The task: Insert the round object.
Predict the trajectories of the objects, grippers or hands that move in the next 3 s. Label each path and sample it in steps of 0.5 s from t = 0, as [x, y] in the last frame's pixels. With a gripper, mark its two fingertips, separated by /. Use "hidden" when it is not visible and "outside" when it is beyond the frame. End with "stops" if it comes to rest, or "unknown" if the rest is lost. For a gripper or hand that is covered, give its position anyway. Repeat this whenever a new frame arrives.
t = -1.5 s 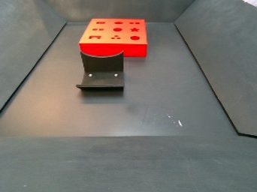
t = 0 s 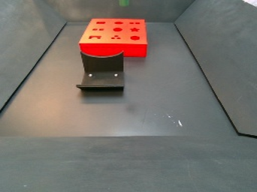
green cylinder peg: [124, 1] [119, 7] [114, 13] [115, 15] [118, 15] [117, 17] [117, 25]
robot gripper: outside outside [108, 8]/[119, 8] [109, 12]/[120, 12] [112, 12]/[122, 12] [111, 14]/[122, 15] [112, 23]/[122, 23]

